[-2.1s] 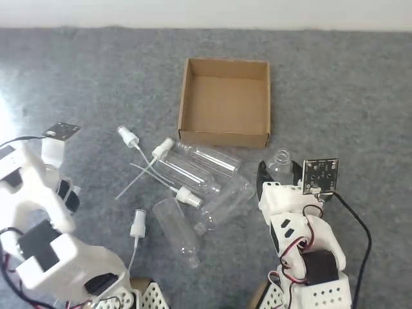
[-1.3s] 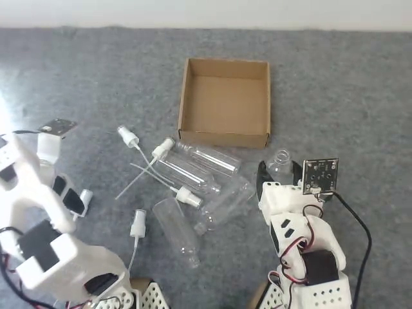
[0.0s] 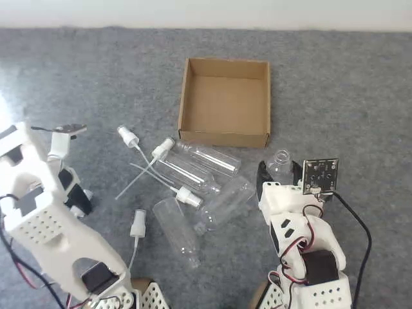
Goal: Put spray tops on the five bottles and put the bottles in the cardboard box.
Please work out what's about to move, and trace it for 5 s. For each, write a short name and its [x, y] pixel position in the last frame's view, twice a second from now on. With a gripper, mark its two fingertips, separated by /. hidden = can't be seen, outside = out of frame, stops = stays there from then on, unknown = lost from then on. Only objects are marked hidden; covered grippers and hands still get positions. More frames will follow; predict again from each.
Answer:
white spray top: [78, 207] [75, 206] [64, 192] [51, 180] [45, 175] [57, 171] [76, 155] [87, 137] [97, 122] [116, 115] [138, 111]
clear plastic bottle: [279, 174] [279, 174] [279, 174] [279, 174] [279, 174] [279, 174] [279, 174] [279, 174] [278, 172] [261, 173] [240, 176]
left gripper: [71, 205]/[89, 212] [71, 205]/[86, 212] [60, 193]/[73, 200] [47, 179]/[61, 186] [41, 168]/[55, 174] [52, 161]/[68, 165] [72, 148]/[90, 149] [76, 131]/[100, 126] [83, 109]/[109, 103] [103, 103]/[129, 96] [125, 100]/[151, 93]
right gripper: [263, 161]/[292, 160] [263, 161]/[292, 160] [263, 161]/[292, 160] [263, 161]/[292, 161] [263, 162]/[292, 161] [263, 162]/[292, 161] [263, 162]/[292, 161] [263, 162]/[292, 161] [262, 157]/[291, 157] [243, 161]/[271, 156] [220, 166]/[246, 155]

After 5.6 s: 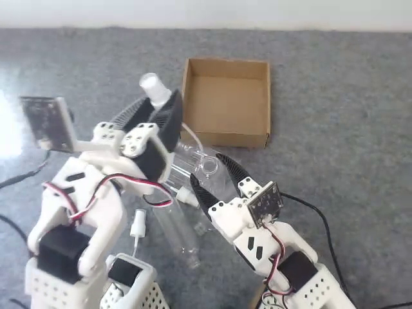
white spray top: [164, 106] [169, 110] [174, 114] [181, 119] [195, 128] [209, 136] [212, 145] [219, 153] [222, 156] [224, 159] [225, 159]
clear plastic bottle: [214, 180] [215, 179] [216, 179] [217, 179] [220, 179] [222, 180] [225, 178] [229, 176] [231, 175] [233, 173] [234, 173]
left gripper: [151, 96]/[178, 89] [156, 100]/[183, 95] [160, 103]/[188, 101] [167, 108]/[195, 108] [184, 116]/[210, 118] [200, 124]/[225, 128] [204, 133]/[227, 140] [212, 142]/[233, 151] [211, 143]/[237, 155] [210, 144]/[241, 159] [203, 140]/[238, 156]
right gripper: [192, 173]/[216, 154] [193, 173]/[217, 154] [194, 173]/[219, 153] [195, 173]/[220, 153] [197, 173]/[222, 154] [199, 173]/[224, 154] [202, 171]/[227, 152] [207, 169]/[234, 151] [209, 167]/[236, 150] [212, 165]/[238, 148] [213, 164]/[239, 147]

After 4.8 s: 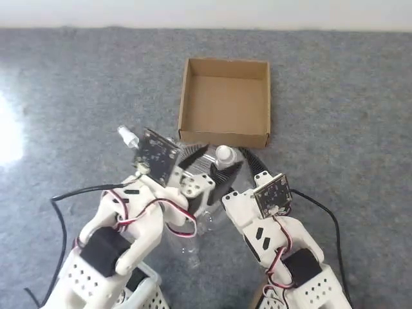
white spray top: [226, 160] [224, 156] [228, 156] [231, 156] [231, 156] [230, 157] [241, 153] [241, 125] [240, 98] [231, 71] [211, 49]
clear plastic bottle: [234, 173] [234, 173] [235, 172] [235, 172] [235, 172] [235, 172] [244, 169] [243, 143] [242, 117] [232, 91] [212, 70]
left gripper: [209, 145]/[243, 161] [194, 132]/[230, 147] [191, 129]/[227, 143] [191, 127]/[226, 140] [192, 127]/[228, 139] [160, 114]/[197, 118] [123, 128]/[157, 124] [119, 130]/[152, 125] [116, 131]/[147, 126] stops
right gripper: [213, 164]/[239, 147] [213, 164]/[239, 147] [213, 163]/[239, 147] [213, 163]/[239, 147] [213, 163]/[239, 147] [213, 163]/[239, 147] [224, 156]/[252, 143] [222, 131]/[252, 118] [220, 105]/[252, 92] [211, 80]/[243, 69] [194, 59]/[224, 52]

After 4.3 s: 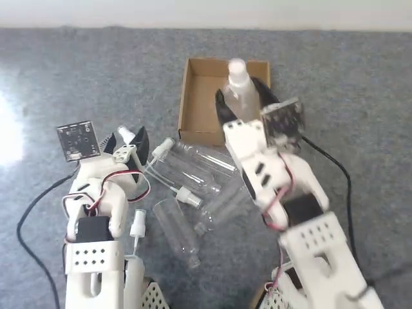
white spray top: [239, 81] [217, 55] [206, 48] stops
clear plastic bottle: [241, 102] [218, 76] [208, 68] stops
left gripper: [113, 132]/[144, 126] [113, 132]/[144, 126] [113, 132]/[144, 126] [113, 132]/[144, 126] [113, 132]/[144, 126] [113, 132]/[144, 126] [113, 132]/[144, 126] [110, 133]/[140, 126] [104, 134]/[135, 126] [99, 135]/[129, 125] [91, 136]/[120, 125]
right gripper: [219, 89]/[252, 77] [200, 66]/[230, 57] [190, 55]/[220, 50] [192, 56]/[221, 51] [192, 56]/[220, 52] [192, 61]/[221, 56] [192, 68]/[224, 61] [193, 73]/[226, 64] [194, 76]/[227, 67] [201, 85]/[235, 76] [211, 100]/[244, 91]

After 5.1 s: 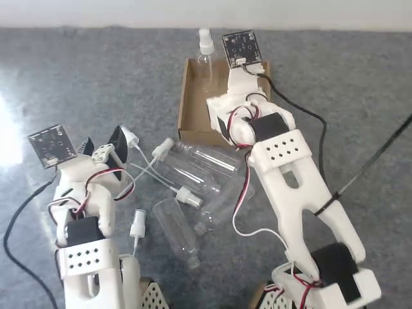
clear plastic bottle: [210, 159] [210, 159] [210, 159] [210, 159] [210, 159] [210, 159] [209, 159] [207, 160] [205, 159] [206, 164] [236, 174]
right gripper: [212, 103]/[246, 94] [214, 139]/[247, 126] [217, 173]/[246, 155] [212, 173]/[238, 153] [206, 173]/[231, 150] [203, 173]/[225, 149] [204, 174]/[222, 151] [206, 175]/[220, 153] [206, 174]/[219, 153] [213, 183]/[228, 162] [247, 201]/[264, 182]

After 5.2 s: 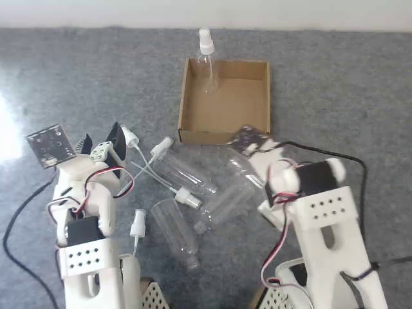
clear plastic bottle: [254, 177] [278, 192] [288, 204] hidden hidden hidden hidden hidden hidden hidden hidden
right gripper: [264, 207]/[283, 190] [282, 214]/[301, 198] [283, 219]/[302, 202] [277, 213]/[298, 196] [275, 198]/[298, 184] [279, 197]/[302, 184] [282, 206]/[305, 191] [284, 207]/[308, 194] [281, 205]/[305, 191] [265, 197]/[291, 181] [242, 195]/[267, 176]

